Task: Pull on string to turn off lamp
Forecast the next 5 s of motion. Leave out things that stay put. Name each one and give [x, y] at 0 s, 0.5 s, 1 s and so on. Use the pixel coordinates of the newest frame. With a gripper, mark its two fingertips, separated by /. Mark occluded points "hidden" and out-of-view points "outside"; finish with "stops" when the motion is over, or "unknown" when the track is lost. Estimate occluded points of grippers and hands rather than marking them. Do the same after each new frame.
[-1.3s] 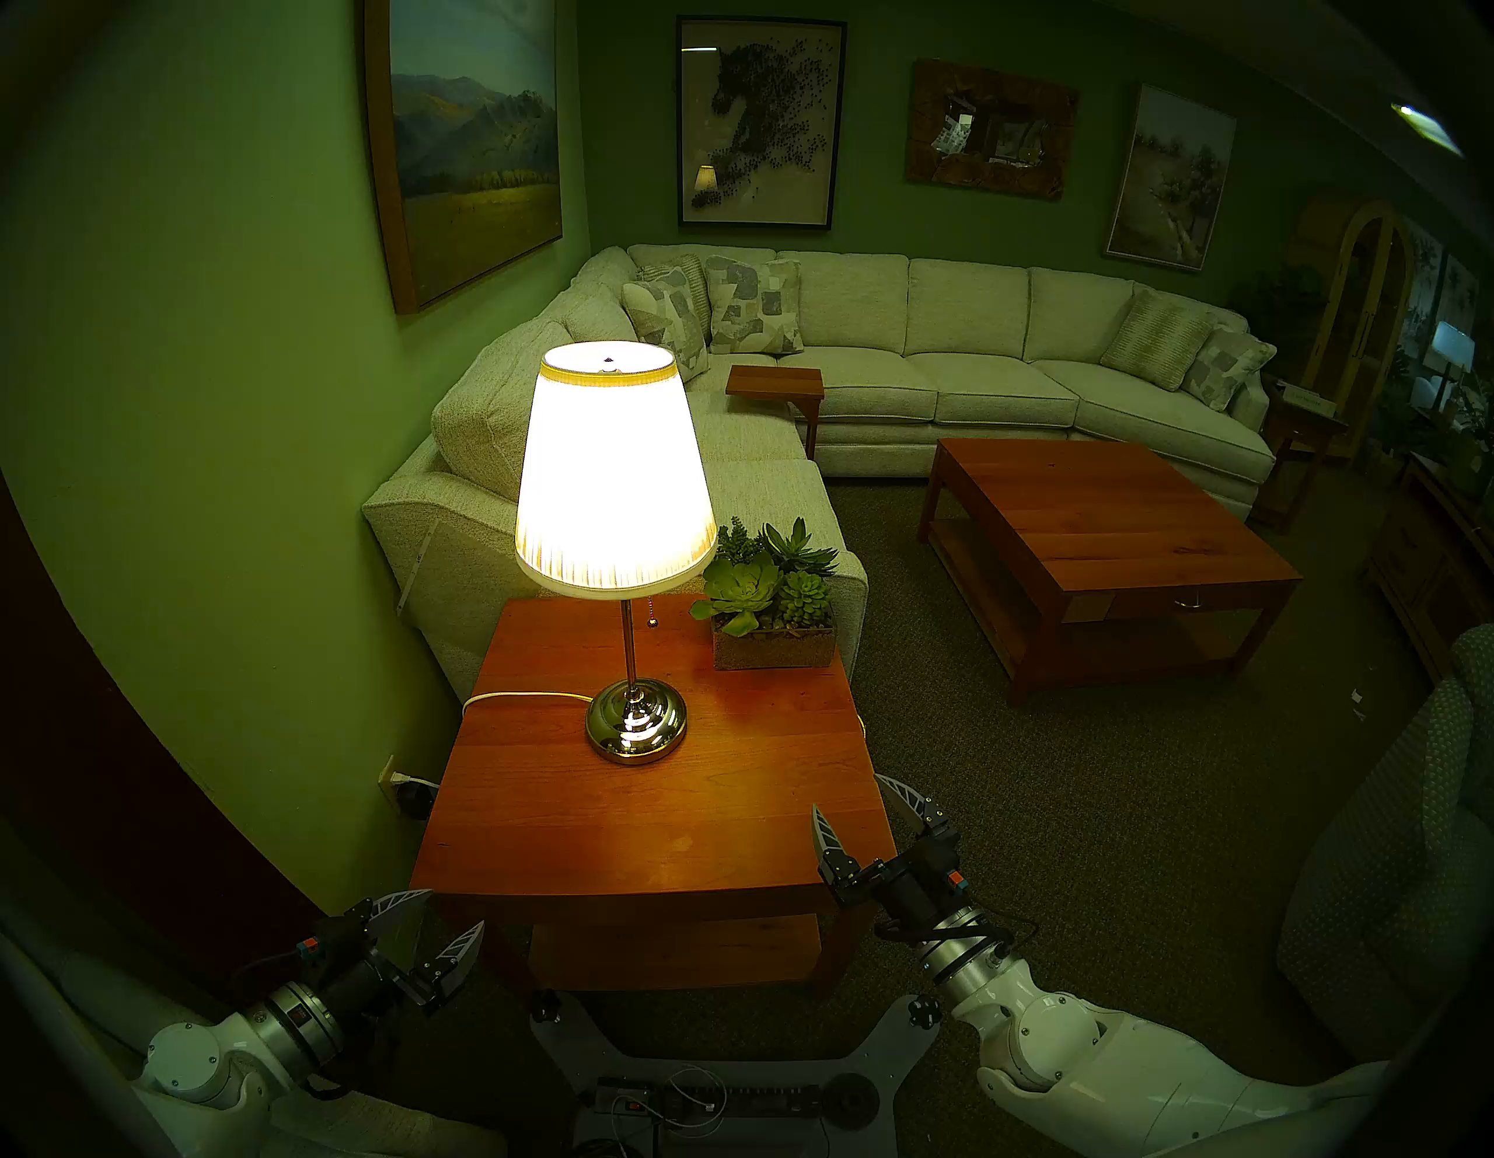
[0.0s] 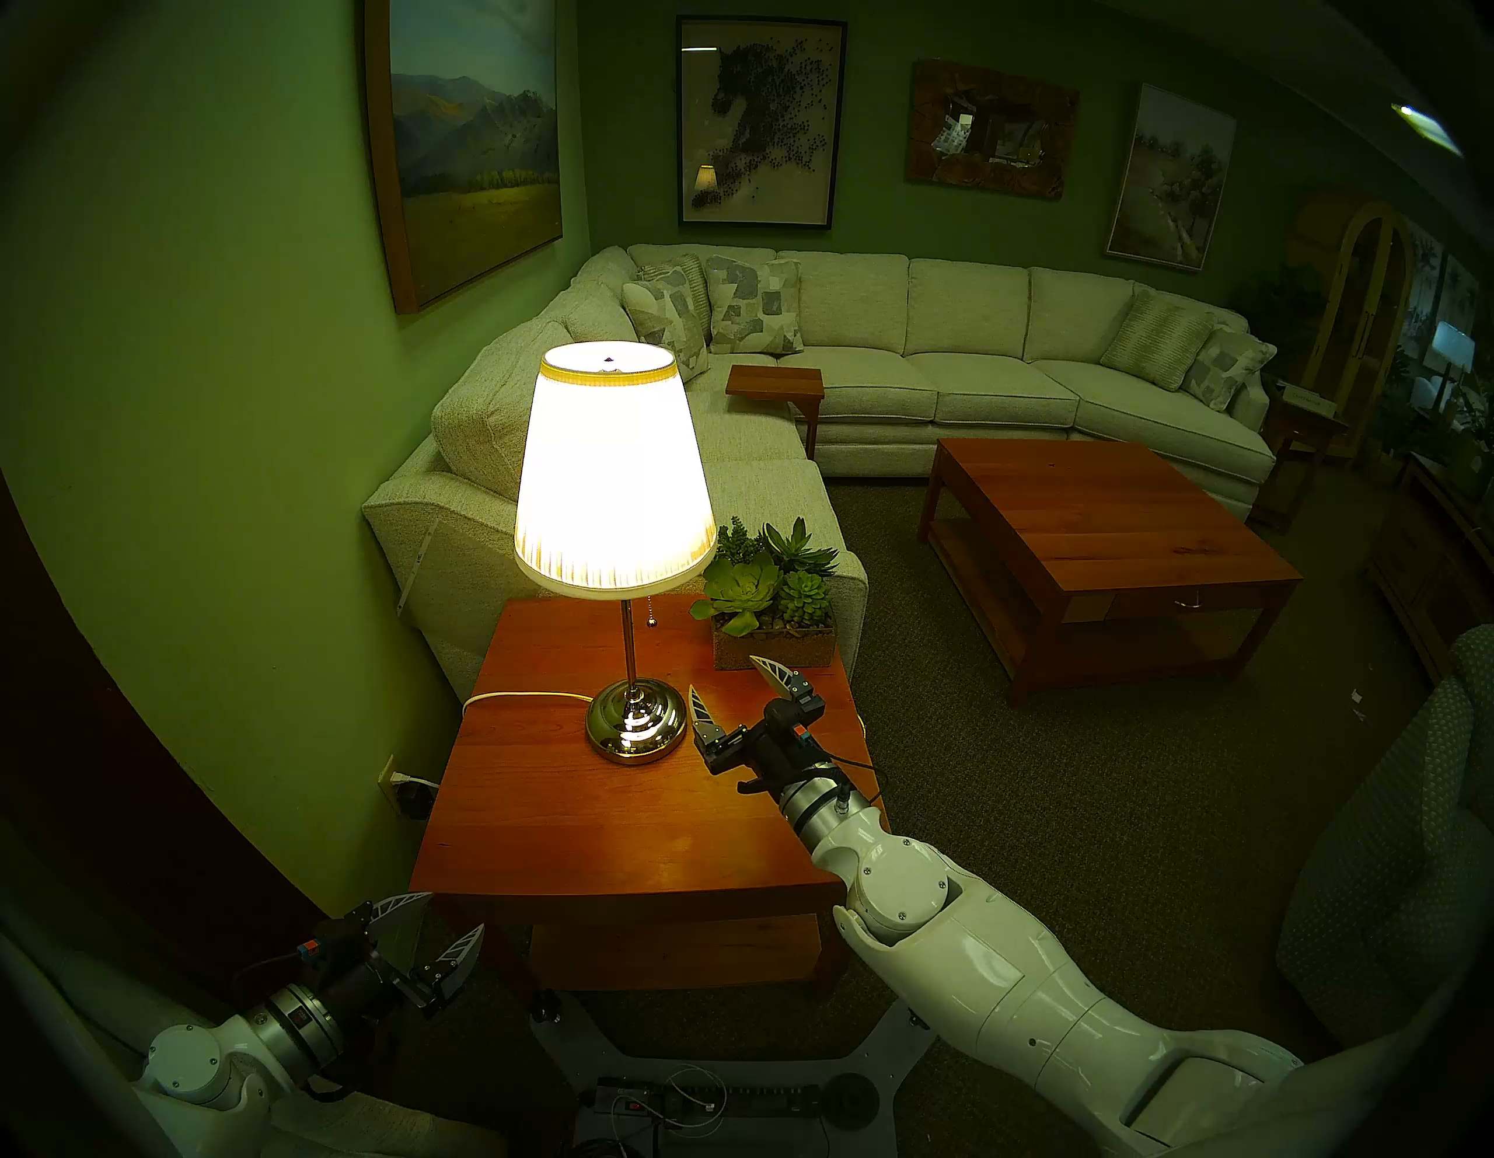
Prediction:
robot's right gripper: [765, 686]/[708, 716] [724, 686]/[667, 716] [692, 688]/[633, 716] [683, 667]/[620, 691] [719, 657]/[654, 674] [719, 627]/[654, 644] [716, 607]/[651, 626] [720, 598]/[655, 617] [714, 593]/[649, 611] [708, 603]/[644, 621] [670, 608]/[665, 609]

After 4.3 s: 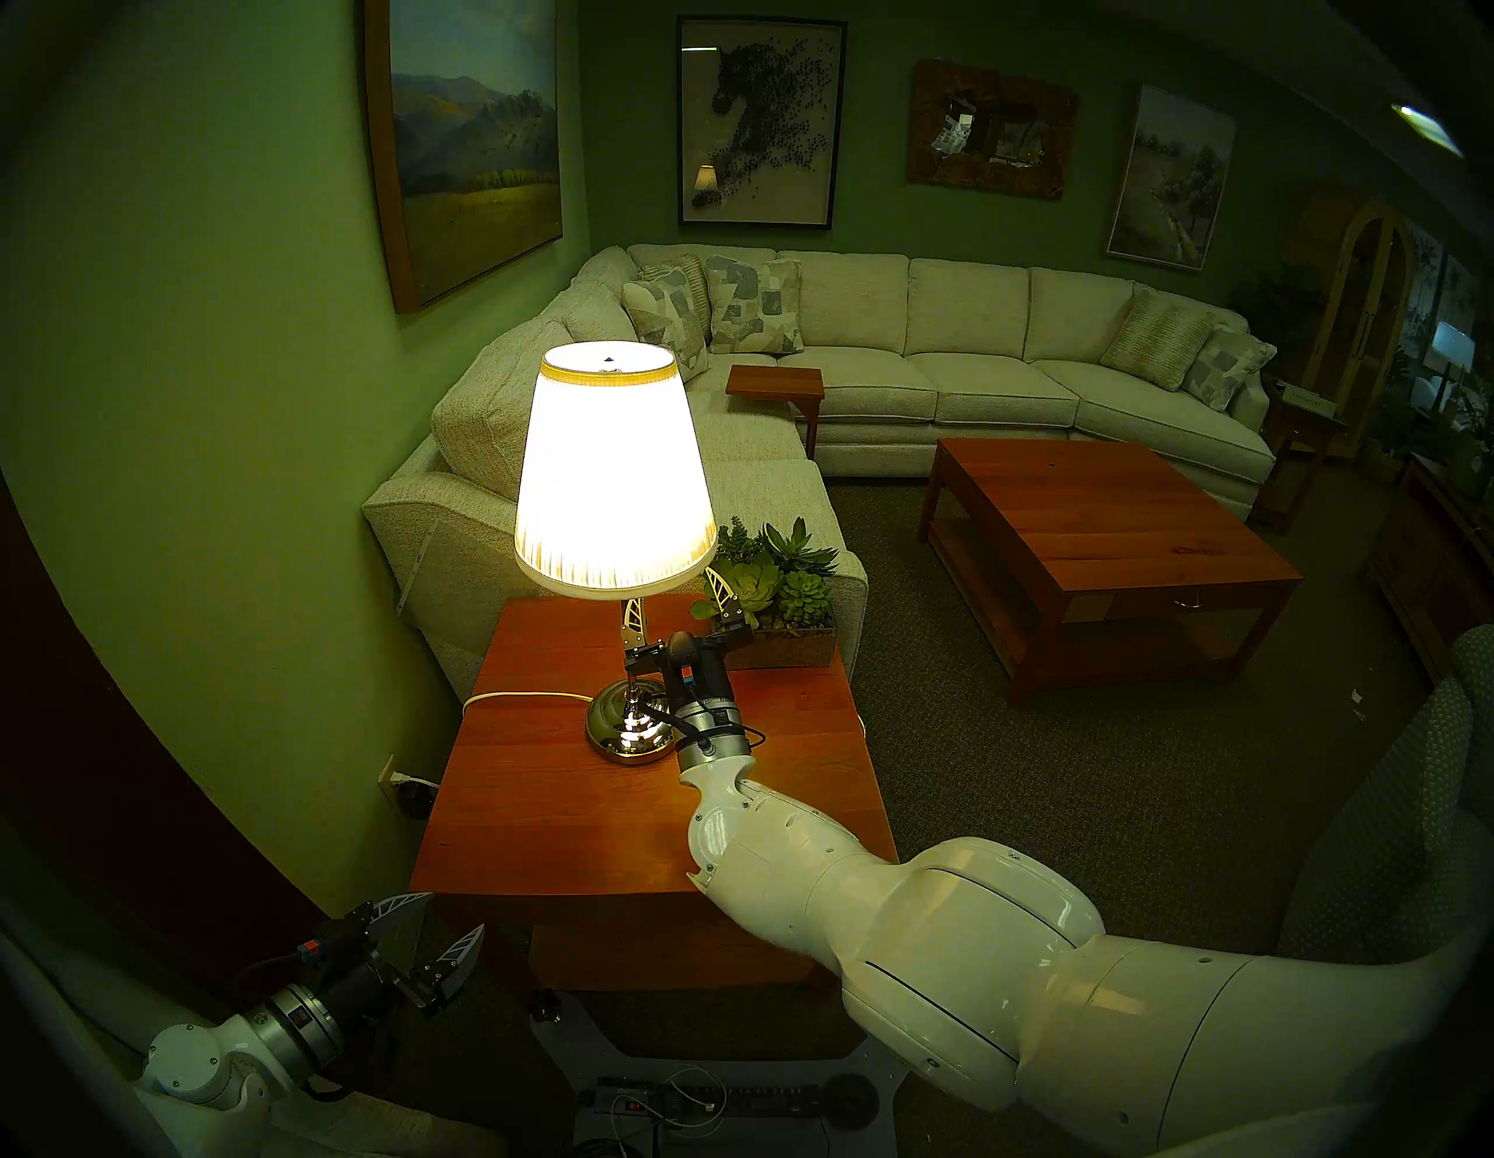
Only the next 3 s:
robot's right gripper: [708, 600]/[644, 618] [688, 606]/[657, 615] [653, 612]/[651, 613] [648, 638]/[646, 638] [640, 652]/[636, 653] [674, 664]/[615, 692] [705, 704]/[648, 734]

